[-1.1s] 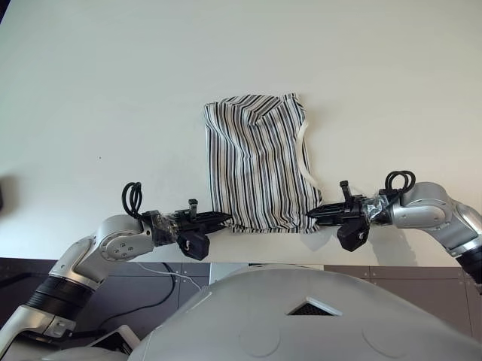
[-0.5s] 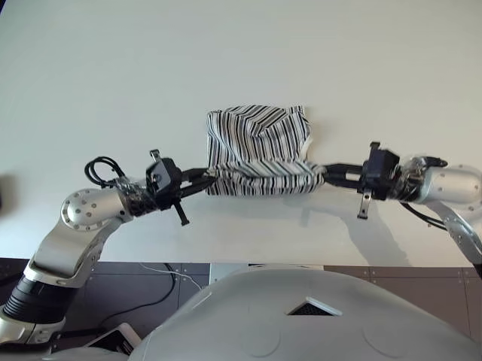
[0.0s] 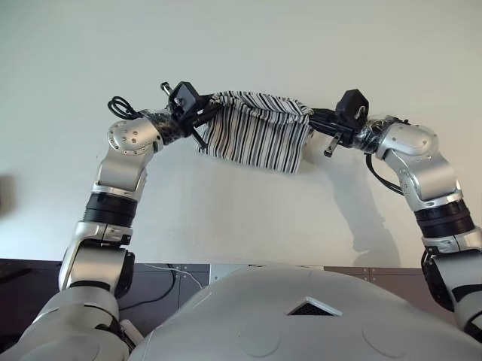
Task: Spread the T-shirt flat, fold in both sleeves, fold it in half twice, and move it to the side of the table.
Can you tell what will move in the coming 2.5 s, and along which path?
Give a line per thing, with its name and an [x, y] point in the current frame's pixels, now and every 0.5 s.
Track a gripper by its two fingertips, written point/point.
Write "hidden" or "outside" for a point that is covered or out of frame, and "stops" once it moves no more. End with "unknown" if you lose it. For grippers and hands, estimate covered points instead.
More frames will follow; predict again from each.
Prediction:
striped T-shirt: [255, 131] [242, 117] [249, 116] [302, 104] [433, 86] [439, 90]
left gripper: [217, 96]/[222, 105] [178, 61]/[190, 69] [133, 40]/[141, 33] [95, 24]/[102, 14] [115, 0]/[122, 0] [152, 0]/[162, 0]
right gripper: [307, 111]/[306, 121] [248, 55]/[236, 73] [237, 107]/[232, 113] [307, 95]/[301, 101] [444, 79]/[438, 81] outside

